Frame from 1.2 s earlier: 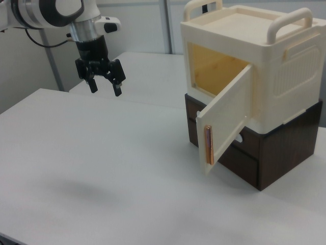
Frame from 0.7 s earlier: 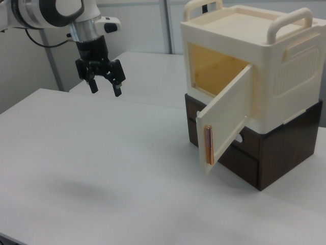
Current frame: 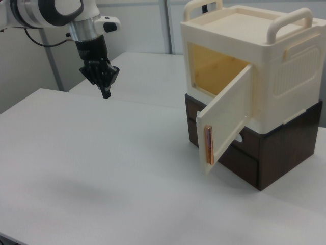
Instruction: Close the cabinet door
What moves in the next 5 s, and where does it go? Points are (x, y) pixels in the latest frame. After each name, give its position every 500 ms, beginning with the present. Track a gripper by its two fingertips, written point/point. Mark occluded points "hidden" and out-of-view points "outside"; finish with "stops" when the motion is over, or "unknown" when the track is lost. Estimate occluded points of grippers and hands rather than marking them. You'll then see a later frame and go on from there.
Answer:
cream cabinet door with copper handle: (228, 114) (228, 114) (228, 114) (228, 114) (228, 114) (228, 114) (228, 114) (215, 106) (205, 98) (210, 90) (216, 83)
gripper: (108, 97)/(107, 97) (117, 78)/(117, 78) (158, 61)/(157, 61) (202, 75)/(201, 75) (226, 97)/(226, 97) (231, 112)/(230, 112) (224, 116)/(223, 116) (200, 92)/(199, 92) (197, 82)/(197, 82) (209, 67)/(209, 67) (212, 67)/(212, 67)

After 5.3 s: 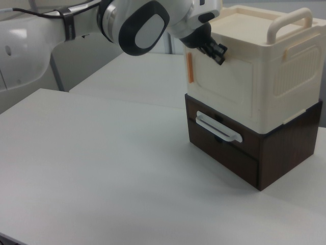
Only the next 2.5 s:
gripper: (222, 62)/(221, 62) (223, 62)/(223, 62) (191, 87)/(191, 87) (139, 84)/(139, 84) (108, 85)/(107, 85) (114, 88)/(97, 86)

